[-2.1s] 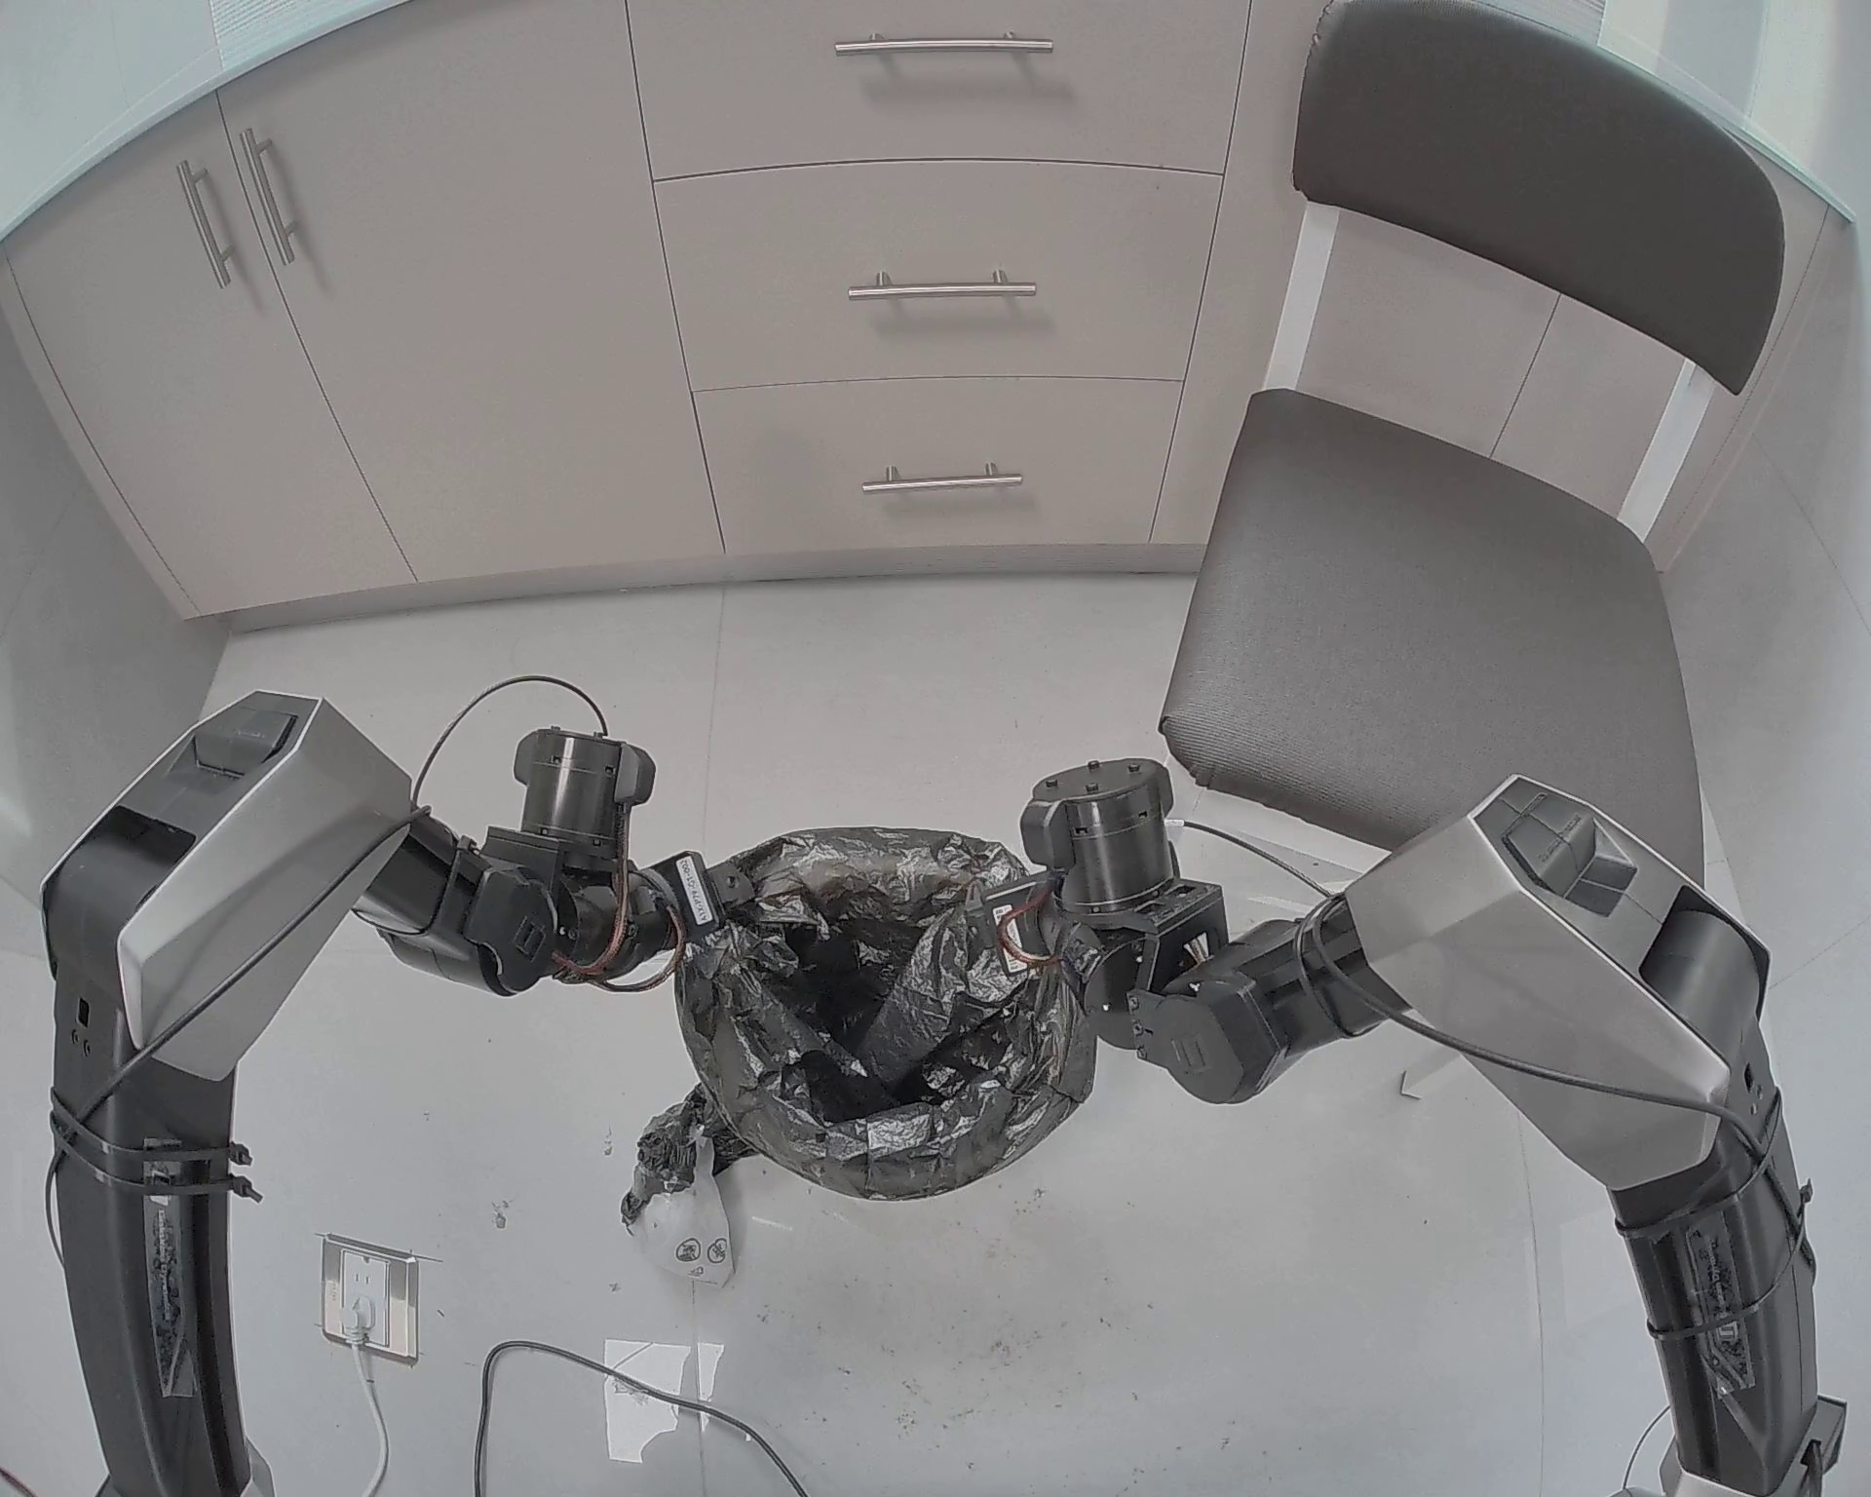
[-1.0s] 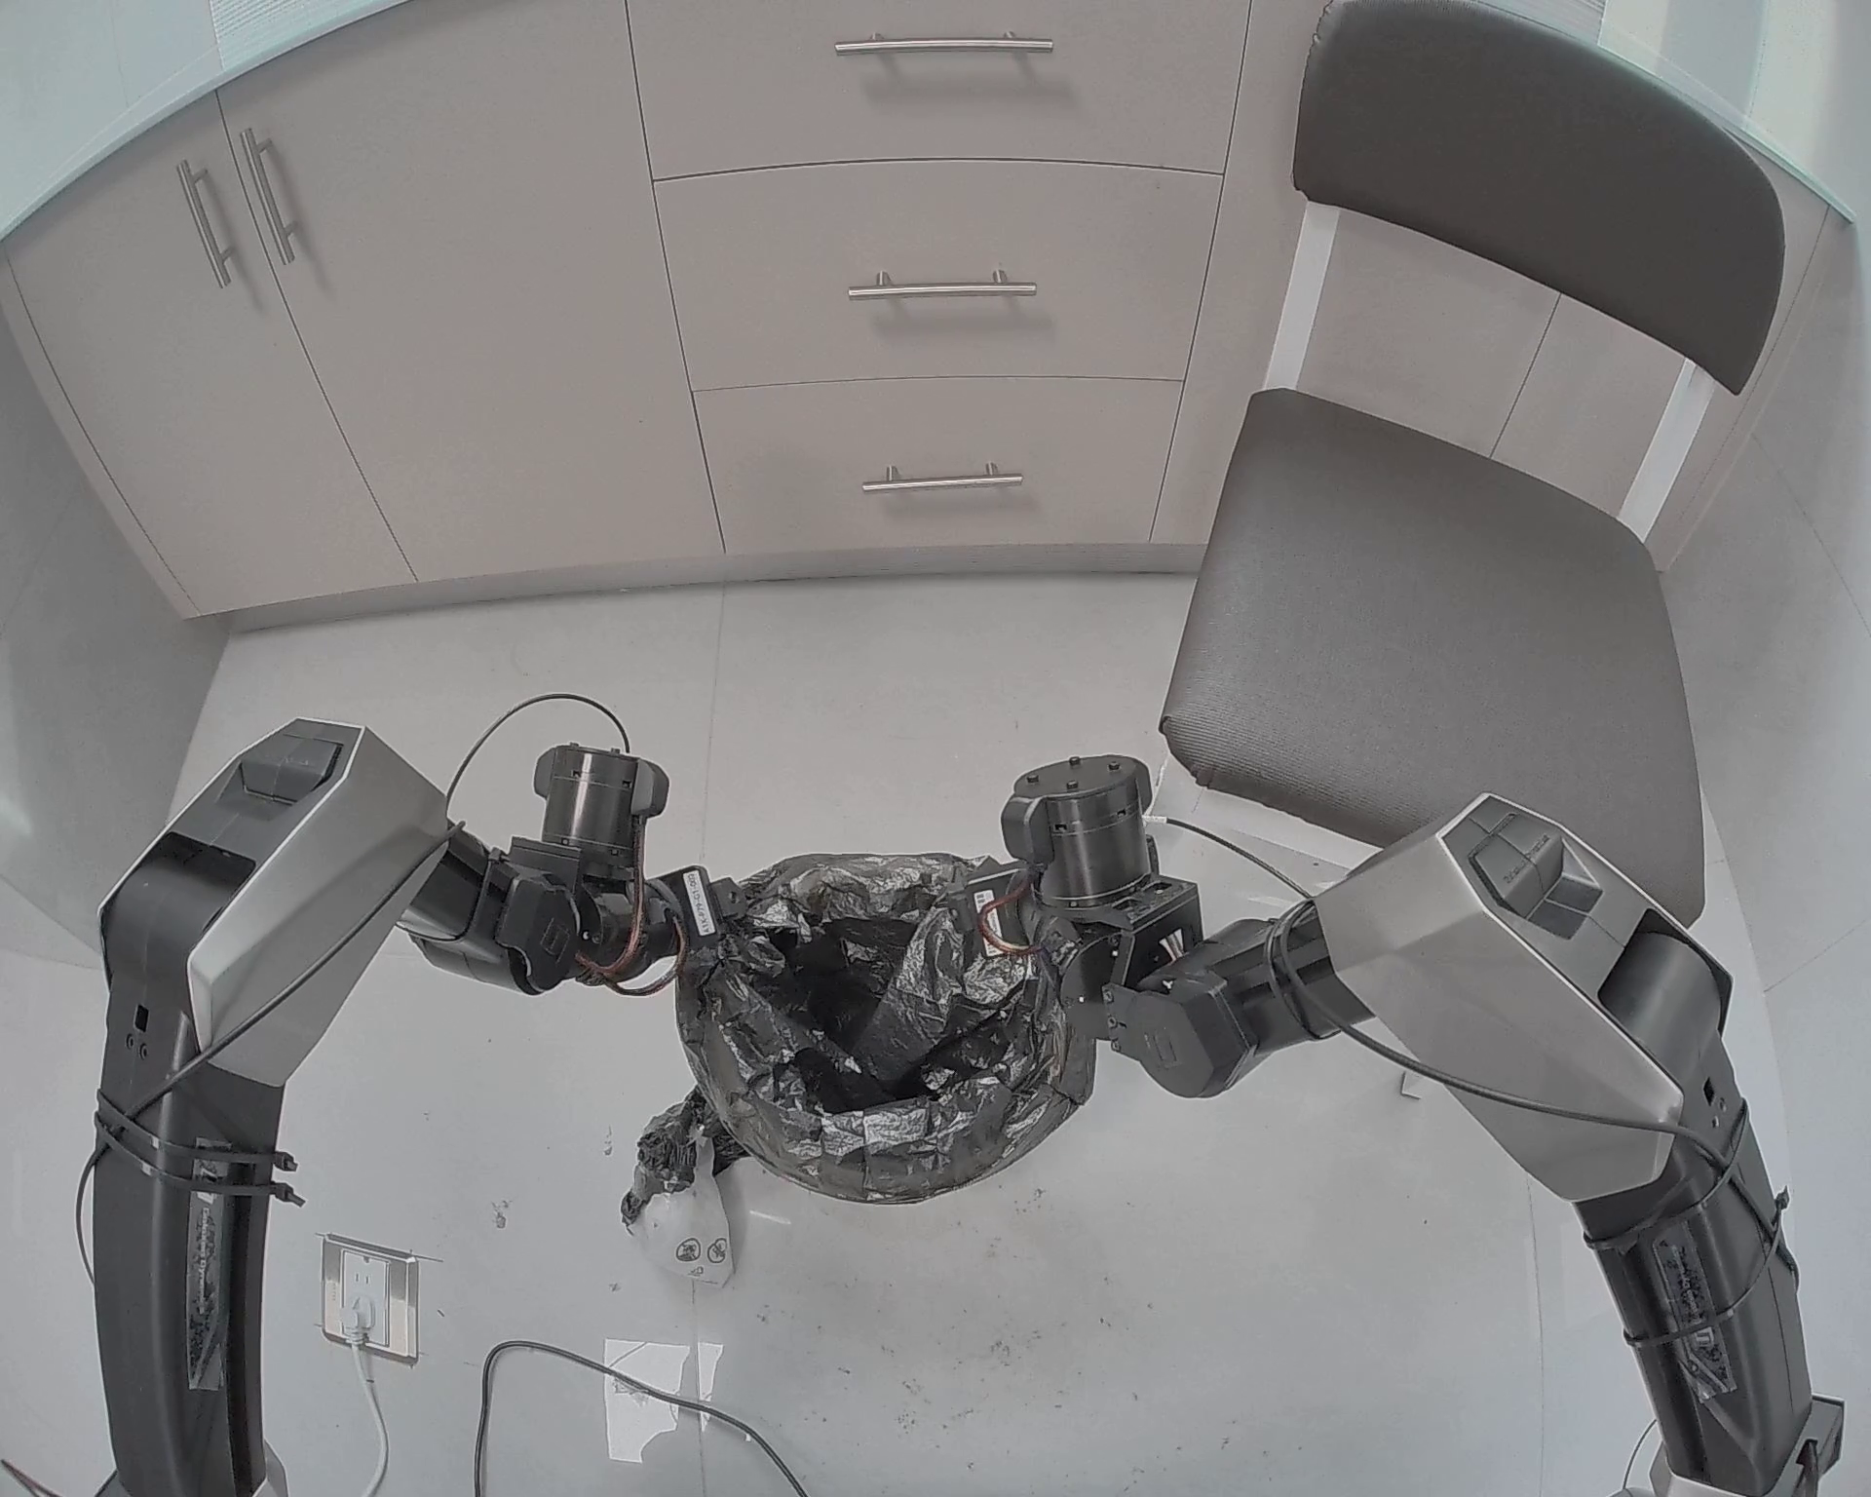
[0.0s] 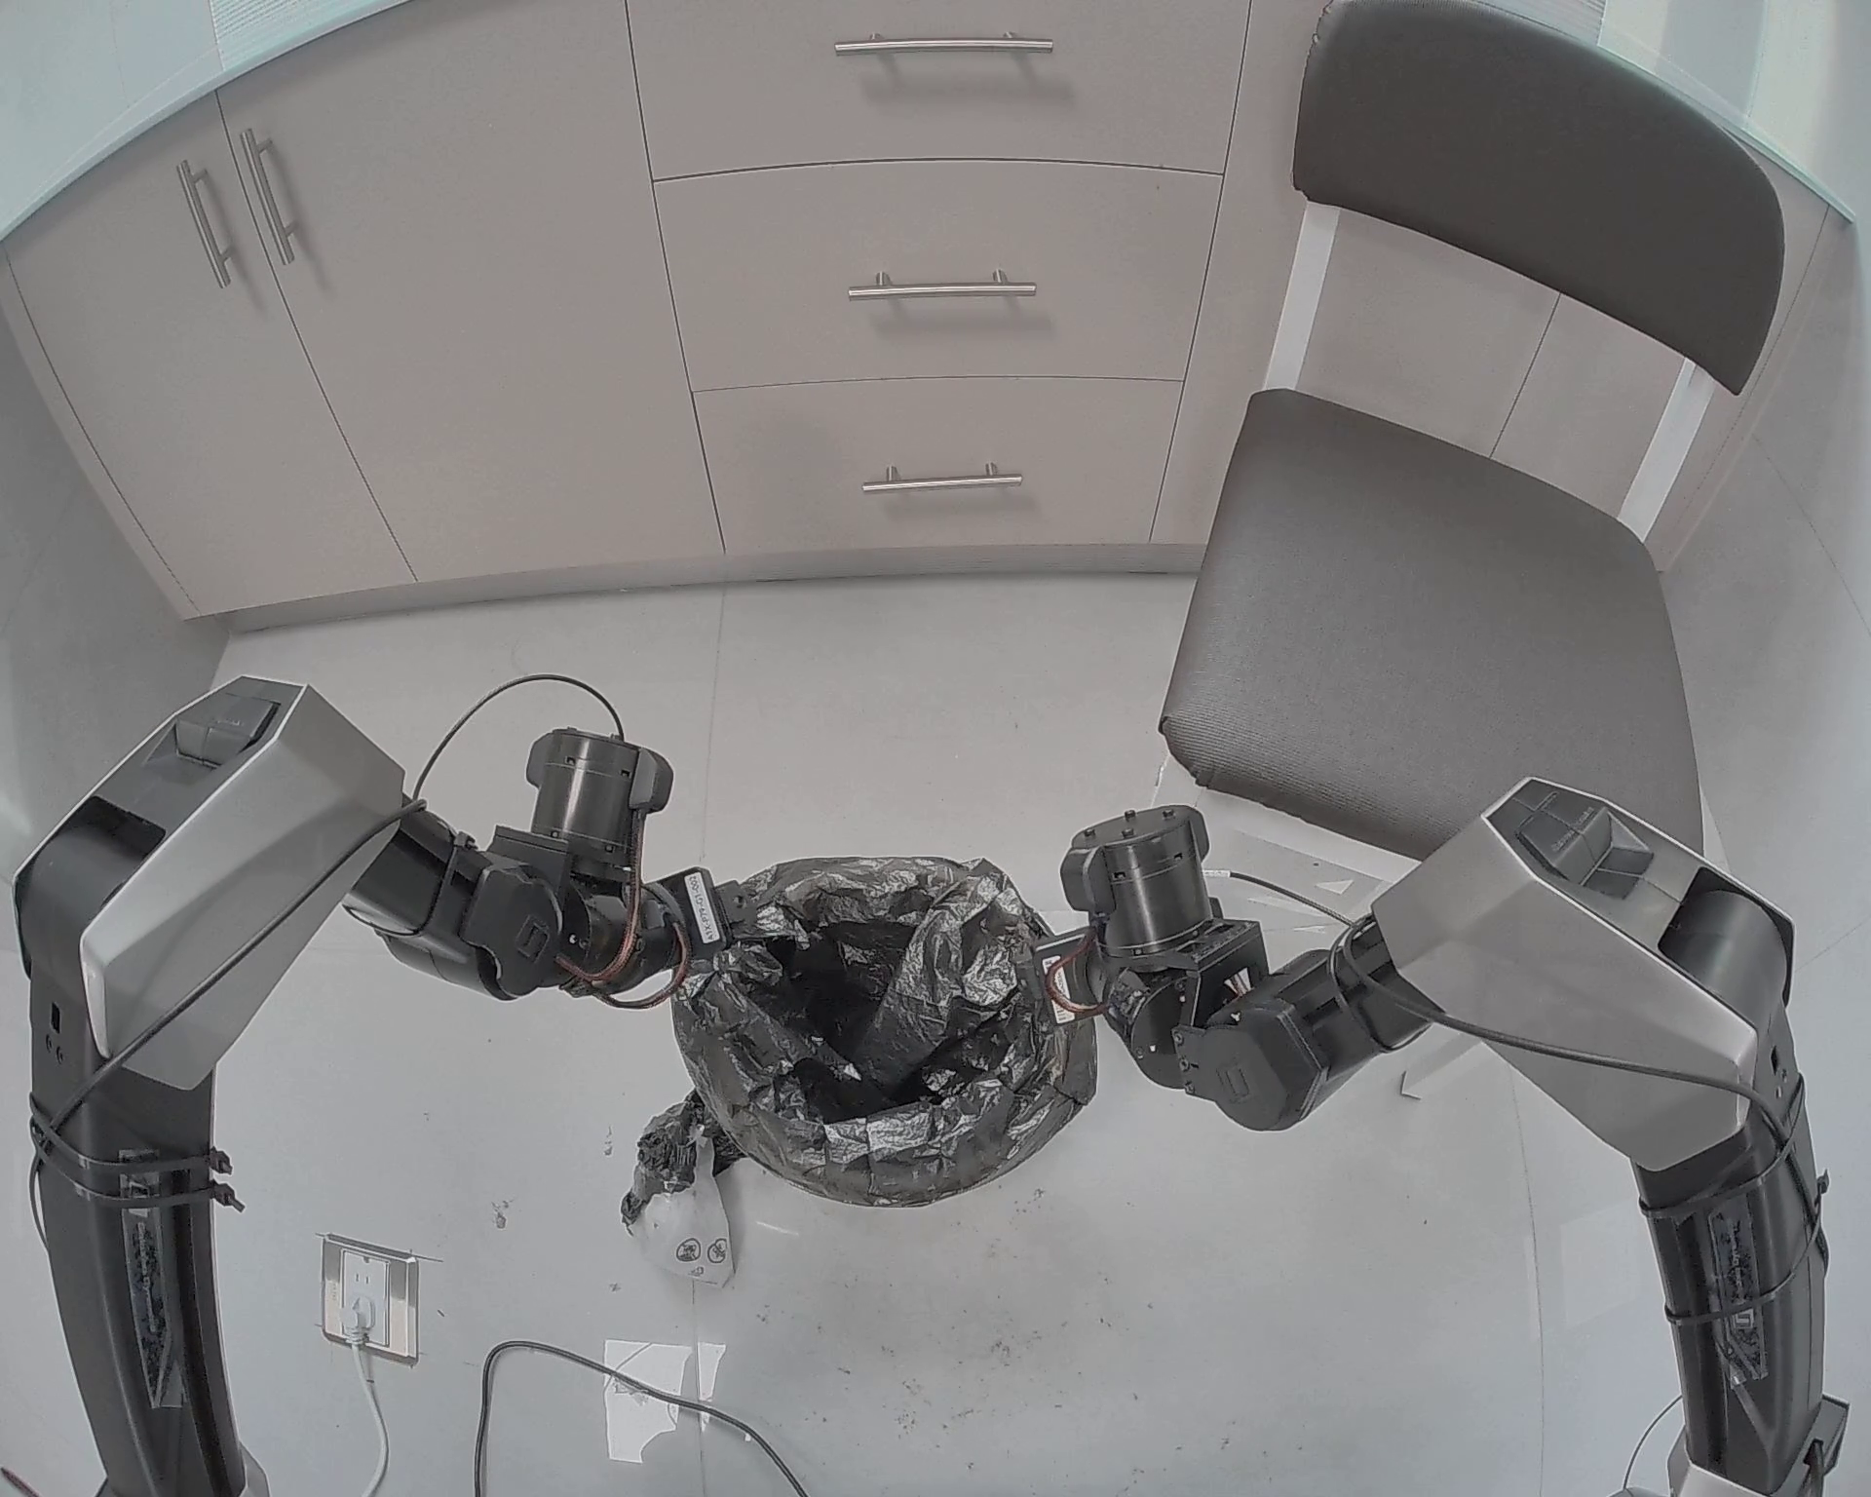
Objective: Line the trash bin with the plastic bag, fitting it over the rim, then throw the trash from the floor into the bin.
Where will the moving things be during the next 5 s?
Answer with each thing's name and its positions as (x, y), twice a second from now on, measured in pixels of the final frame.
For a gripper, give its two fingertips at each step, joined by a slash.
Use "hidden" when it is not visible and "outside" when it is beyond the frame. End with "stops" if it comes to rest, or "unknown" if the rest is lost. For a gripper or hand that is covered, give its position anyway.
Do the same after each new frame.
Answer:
robot's left gripper: (629, 961)/(750, 919) (653, 974)/(777, 937) (688, 994)/(815, 965) (687, 1031)/(812, 1014) (688, 1045)/(814, 1035) (687, 1047)/(813, 1037) (682, 1024)/(810, 1009) (630, 1032)/(766, 1019) (552, 1118)/(688, 1167) (560, 1083)/(673, 1154) (590, 1063)/(693, 1128)
robot's right gripper: (1037, 943)/(1169, 902) (1070, 956)/(1201, 917) (1032, 1040)/(1169, 988) (1009, 1106)/(1146, 1046) (979, 1091)/(1121, 1032) (961, 1104)/(1099, 1046) (985, 1130)/(1120, 1074) (946, 1047)/(1096, 1001) (941, 972)/(1101, 939) (956, 948)/(1115, 920) (964, 944)/(1118, 919)

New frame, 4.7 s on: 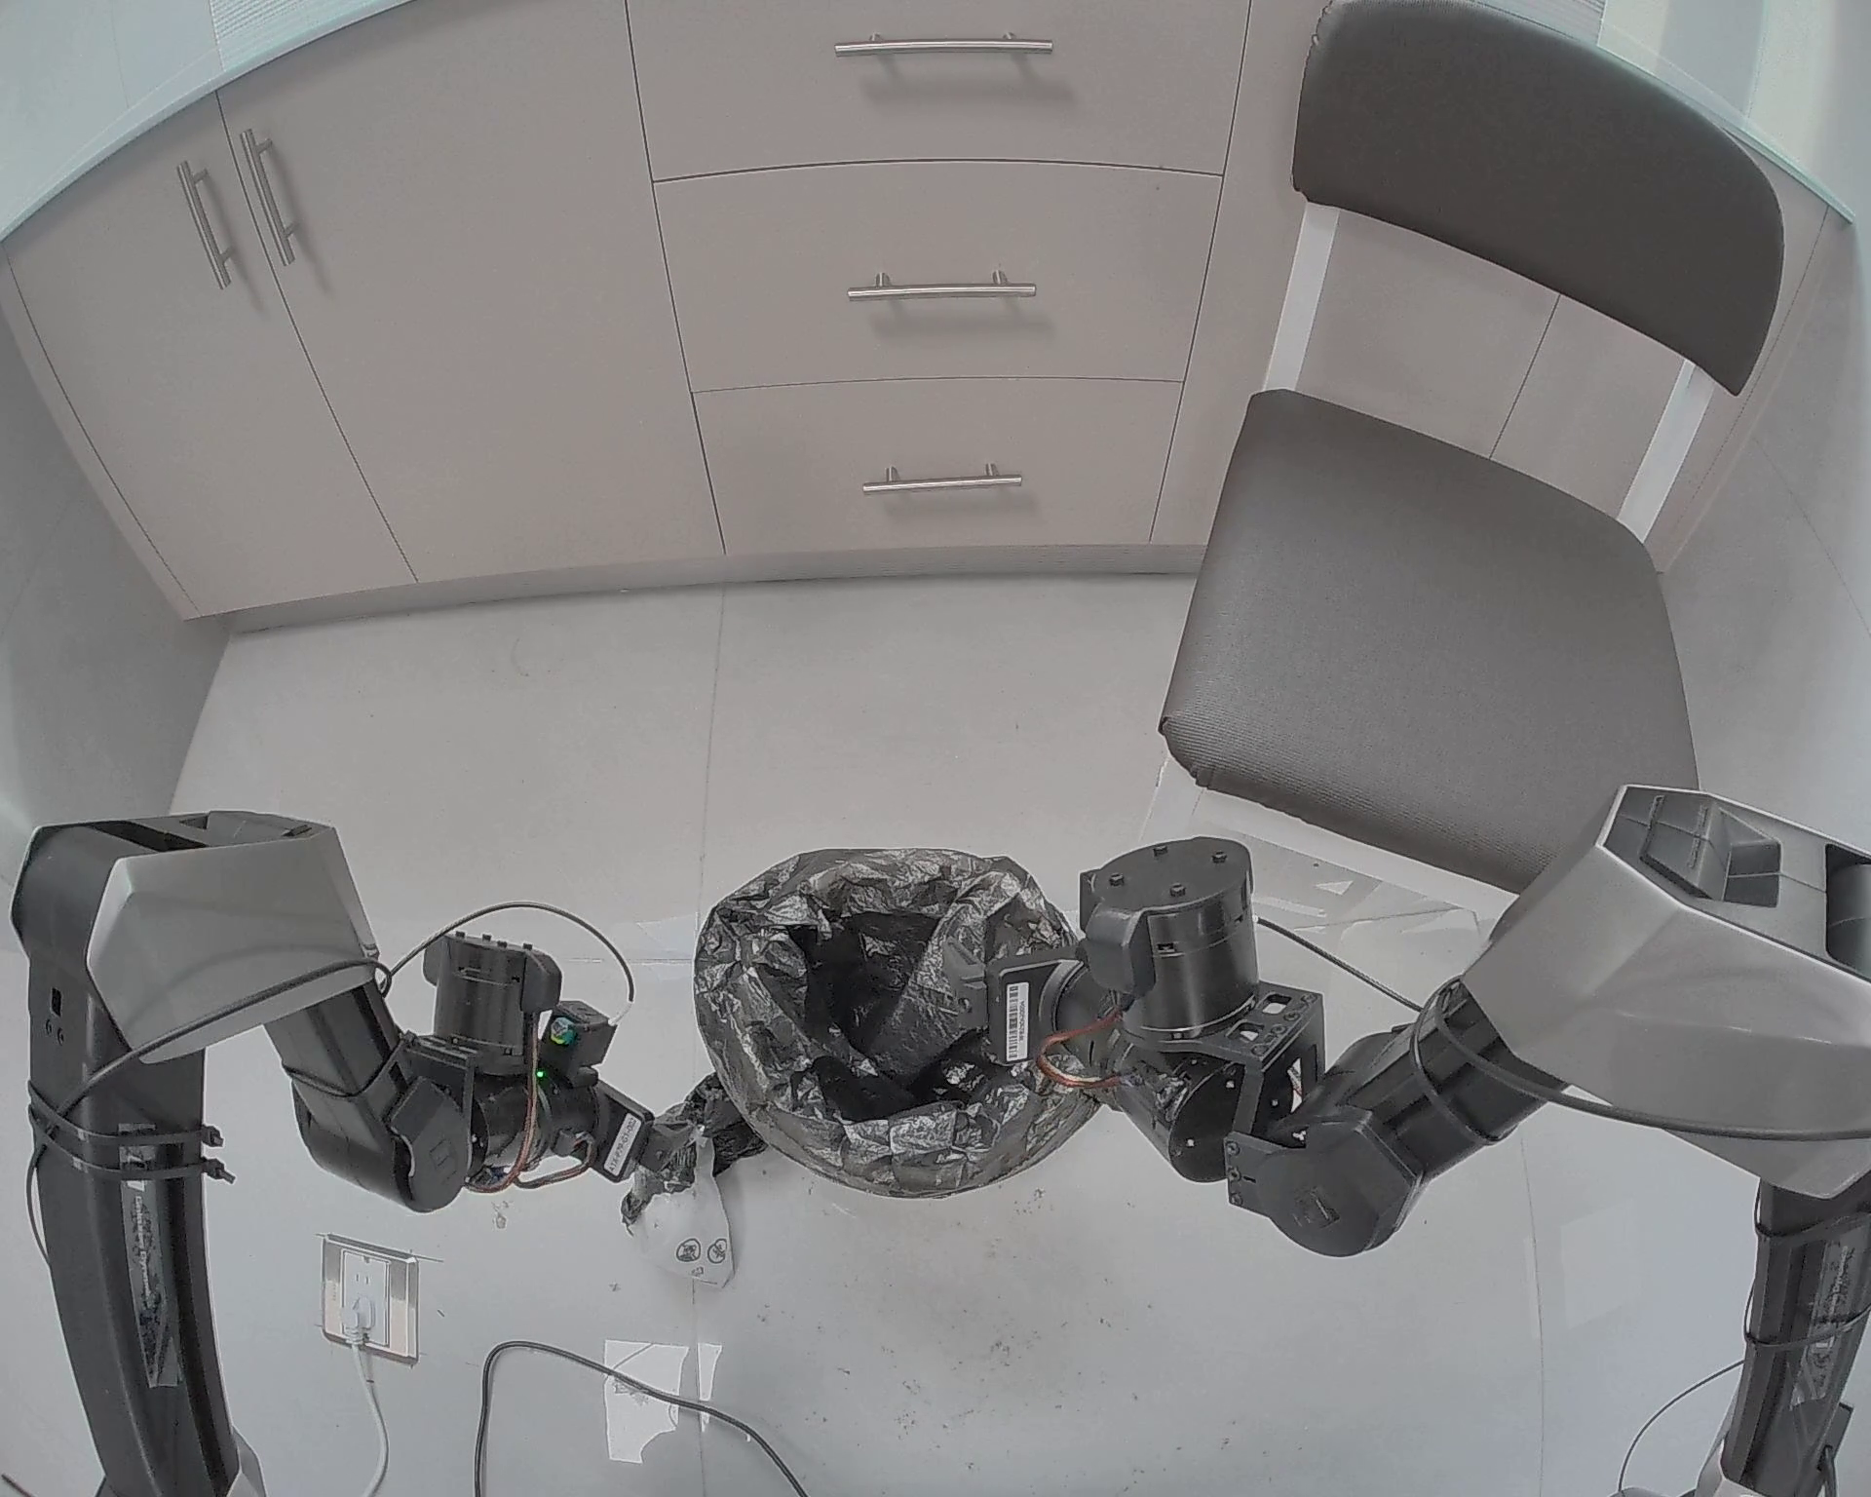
crumpled black and white plastic trash: (693, 1175) (693, 1175) (693, 1175) (693, 1175) (693, 1175) (693, 1175) (693, 1175) (695, 1191) (699, 1216) (701, 1223) (707, 1231)
robot's left gripper: (578, 1062)/(686, 1132) (600, 1023)/(700, 1084) (614, 1010)/(709, 1065) (641, 1004)/(732, 1055) (647, 998)/(735, 1053) (675, 1006)/(760, 1060) (677, 1061)/(760, 1114) (674, 1127)/(756, 1179) (673, 1152)/(754, 1203) (662, 1152)/(743, 1205) (702, 1183)/(707, 1185)
robot's right gripper: (958, 945)/(1115, 918) (971, 943)/(1123, 920) (979, 932)/(1127, 913) (986, 941)/(1130, 922) (990, 945)/(1132, 926) (999, 953)/(1140, 935) stops

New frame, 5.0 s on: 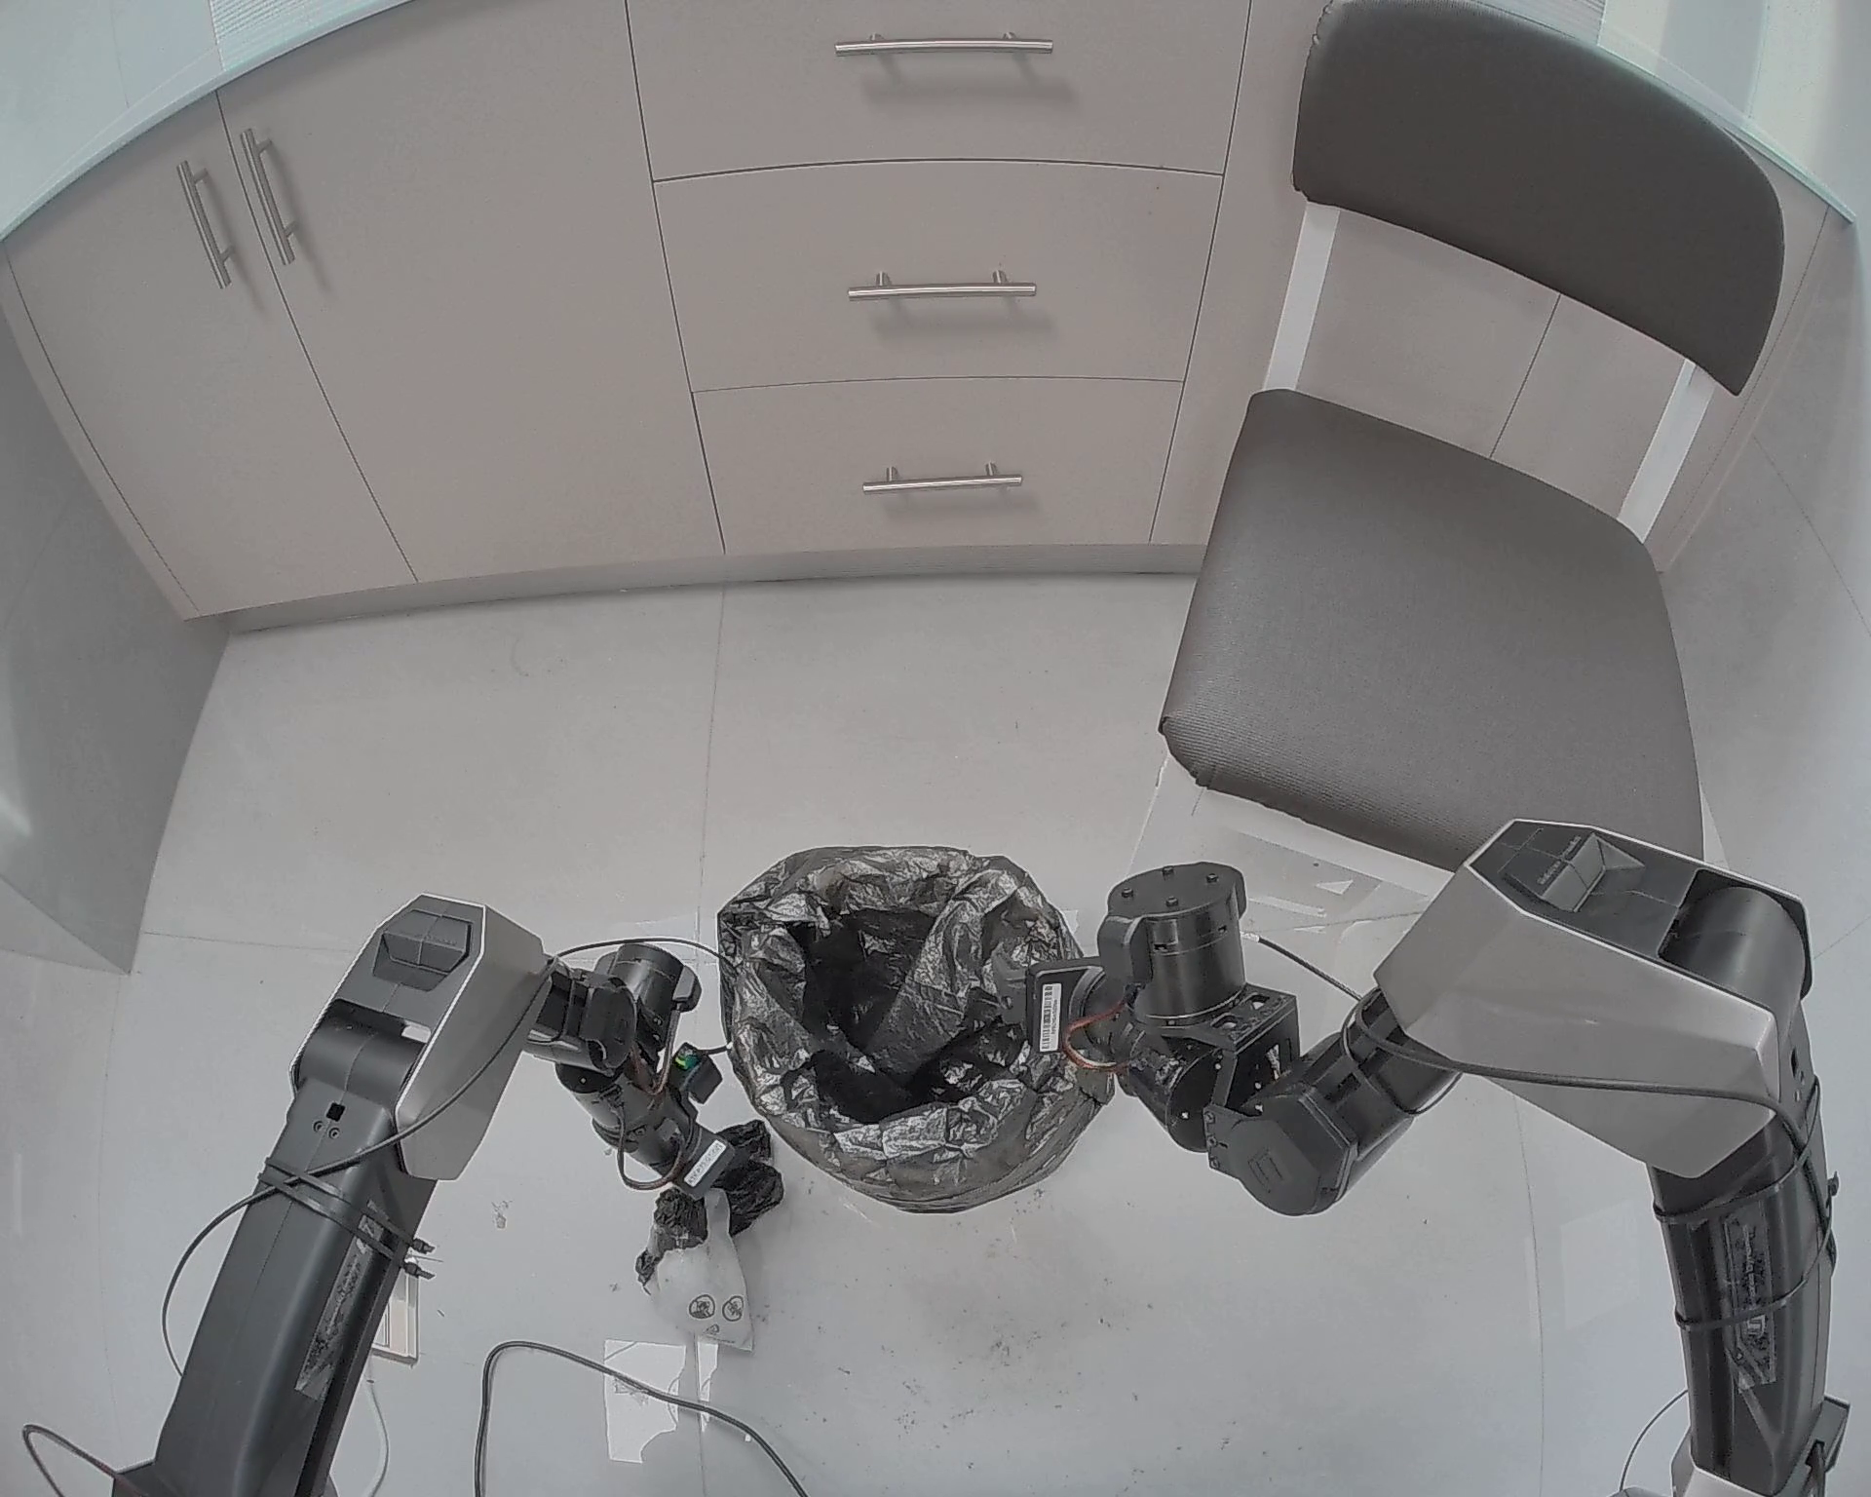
crumpled black and white plastic trash: (707, 1231) (681, 1219) (655, 1208) (649, 1182) (724, 1100) (777, 1009) (805, 1008) (823, 1055) (830, 1119) (833, 1133) (837, 1101)
robot's left gripper: (702, 1183)/(707, 1185) (670, 1211)/(675, 1213) (623, 1204)/(628, 1205) (619, 1087)/(624, 1087) (646, 1008)/(652, 1006) (729, 885)/(736, 880) (727, 915)/(734, 911) (760, 978)/(767, 974) (779, 1048)/(786, 1045) (769, 1073)/(776, 1069) (763, 1032)/(770, 1028)
robot's right gripper: (1006, 956)/(1144, 941) (1003, 957)/(1142, 940) (1010, 966)/(1151, 943) (1043, 883)/(1197, 862) (1081, 814)/(1244, 800) (1089, 780)/(1257, 770) (1088, 763)/(1257, 756) (1088, 754)/(1257, 748) (1083, 739)/(1254, 734) stops

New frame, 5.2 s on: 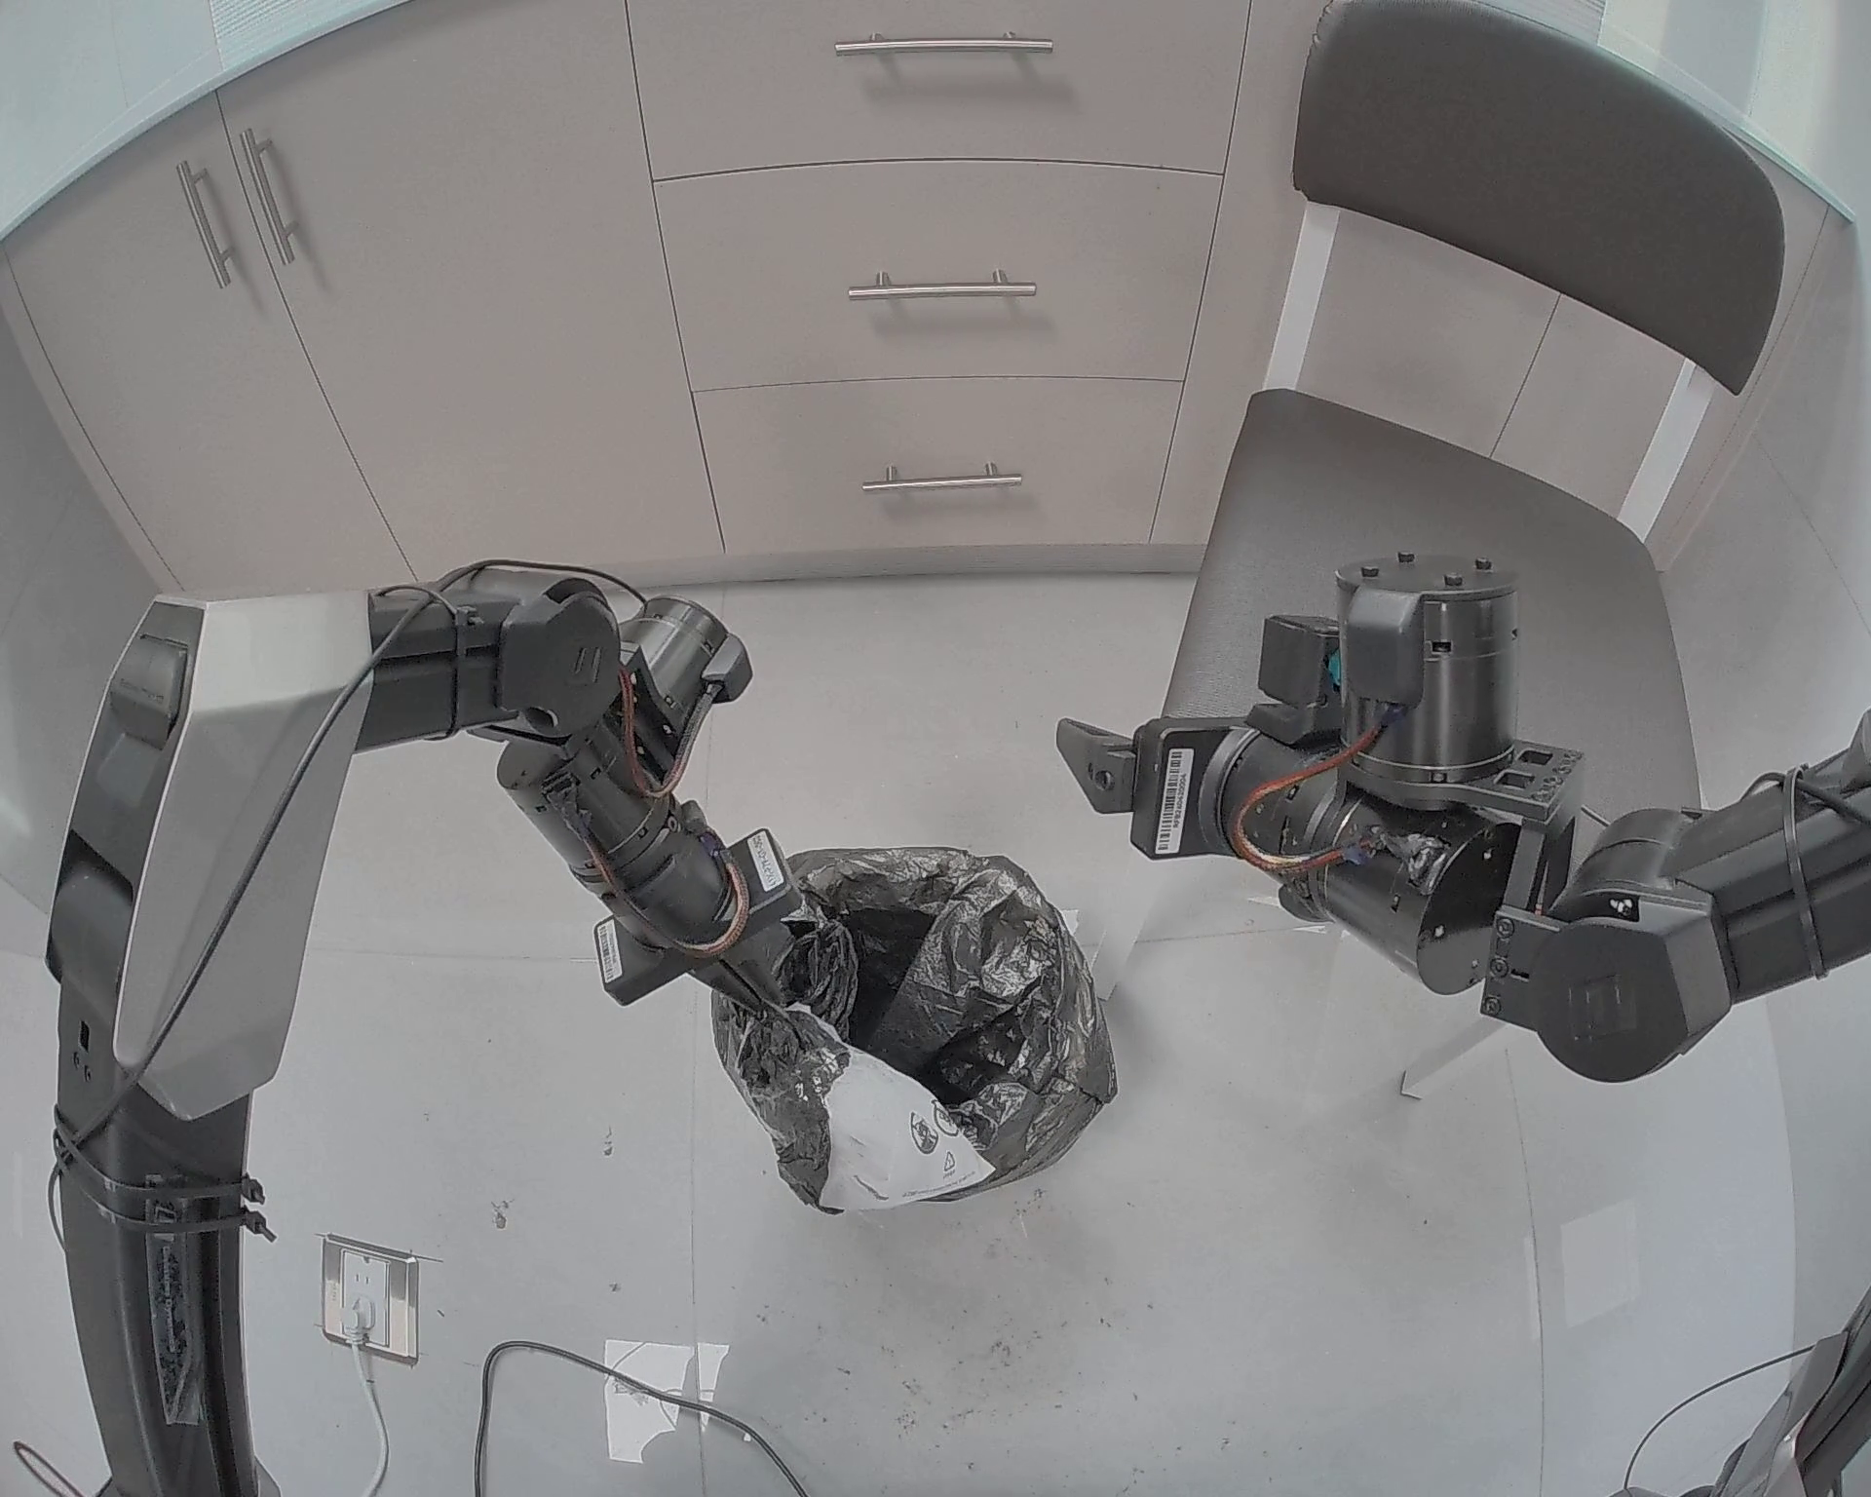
crumpled black and white plastic trash: (839, 1088) (836, 1016) (844, 973) (857, 984) (878, 1016) (898, 1048) (906, 1061) stops
robot's left gripper: (770, 1009)/(777, 1005) (776, 934)/(784, 932) (806, 874)/(814, 872) (805, 874)/(813, 873) (739, 883)/(857, 865) (716, 886)/(883, 859) (713, 885)/(880, 856) (694, 873)/(866, 842) (383, 860)/(581, 863) (30, 882)/(184, 835) outside/(84, 769)
robot's right gripper: (1070, 729)/(1244, 724) (1065, 724)/(1240, 720) (1068, 707)/(1243, 706) (1069, 700)/(1244, 700) (1070, 701)/(1246, 701) (1070, 700)/(1245, 700) (1053, 714)/(1230, 710) (999, 786)/(1181, 767) (978, 880)/(986, 878) (884, 965)/(891, 963) (869, 1005)/(876, 1004)

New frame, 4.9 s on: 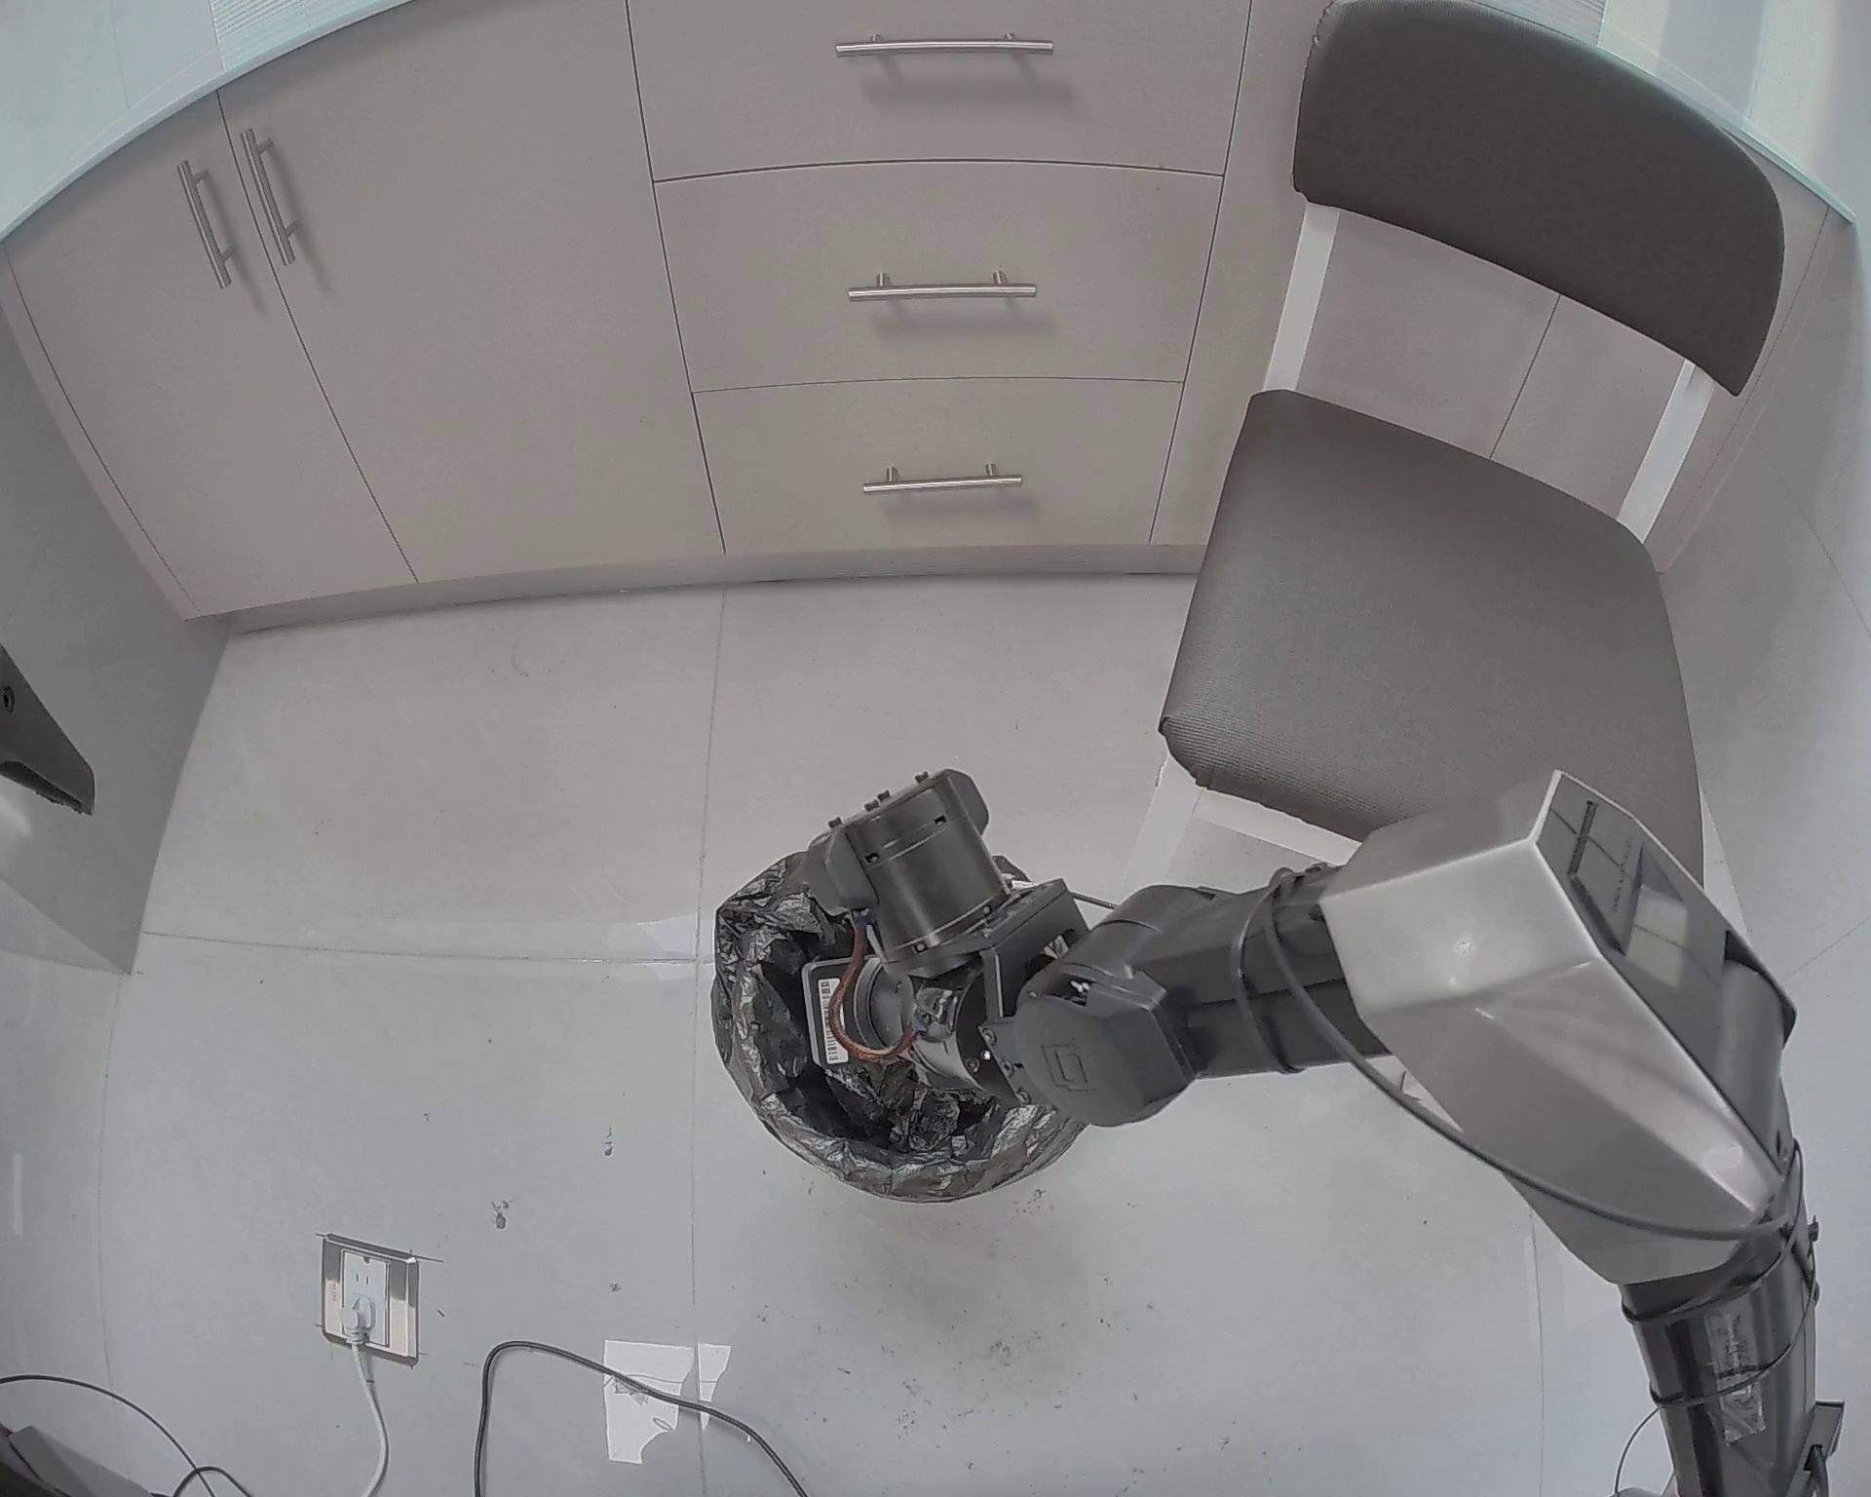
robot's left gripper: outside/(88, 798) outside/(92, 600) outside/(88, 450) outside/(103, 509) outside/(102, 526) outside/(31, 517) outside outside outside outside outside
robot's right gripper: (867, 991)/(874, 989) (876, 1038)/(883, 1037) (907, 1036)/(913, 1036) (960, 1099)/(965, 1098) (954, 1066)/(960, 1065) (946, 997)/(953, 996) (1180, 839)/(1188, 839) (1810, 518)/(1815, 521) outside outside outside

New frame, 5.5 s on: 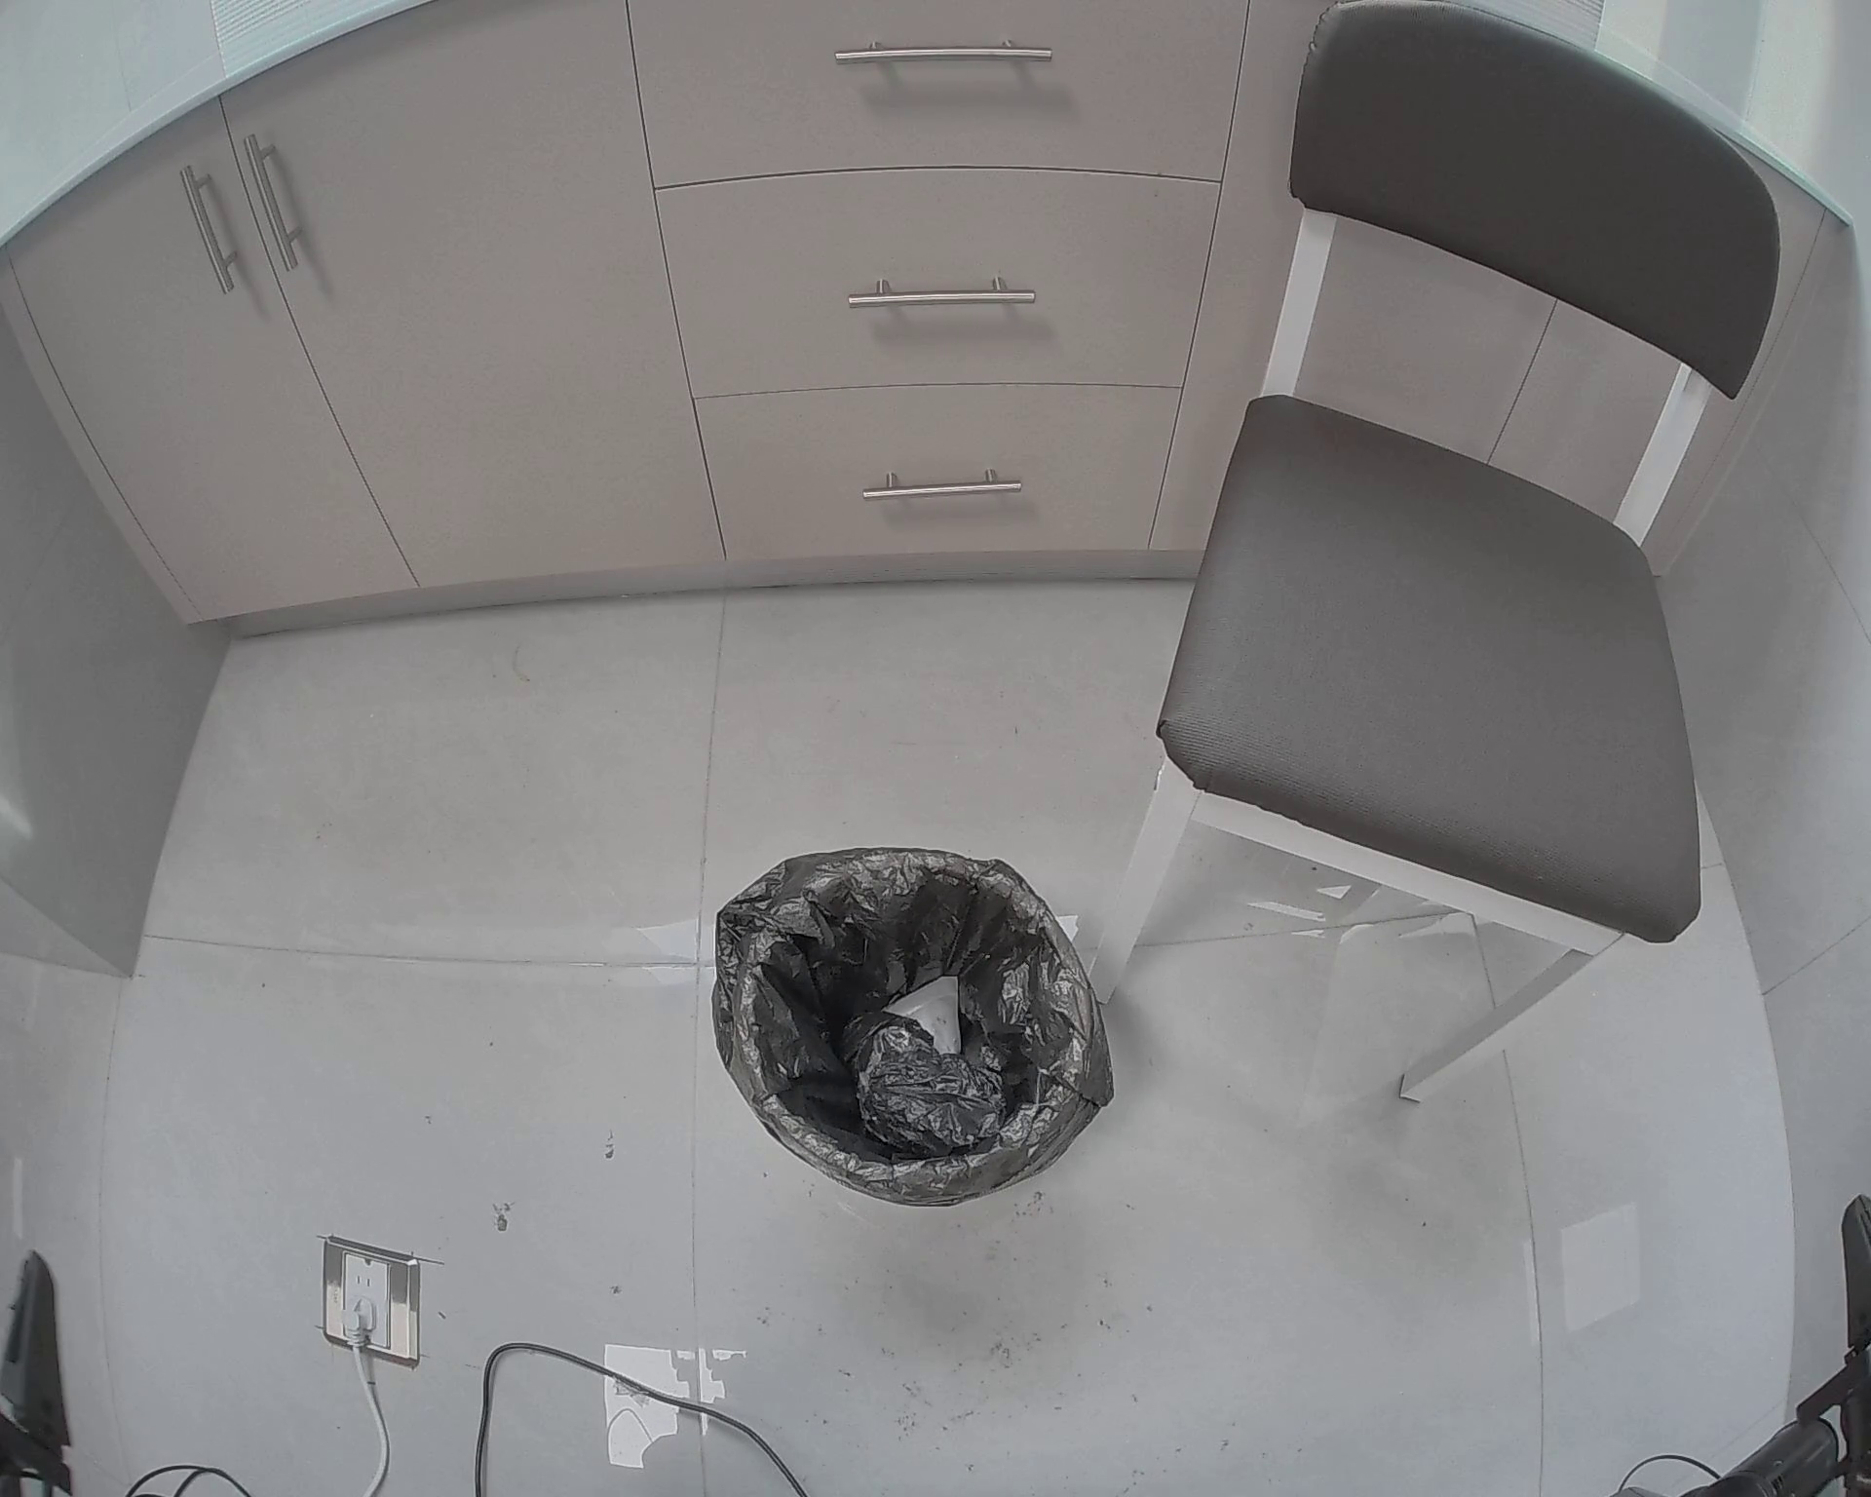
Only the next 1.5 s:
robot's left gripper: outside/(44, 1259) (23, 1241)/(160, 1295) (65, 1254)/(199, 1316) (88, 1260)/(220, 1327)
robot's right gripper: (1855, 1202)/(1859, 1199) (1779, 1246)/(1851, 1199) (1762, 1256)/(1858, 1193) (1762, 1256)/(1858, 1194)

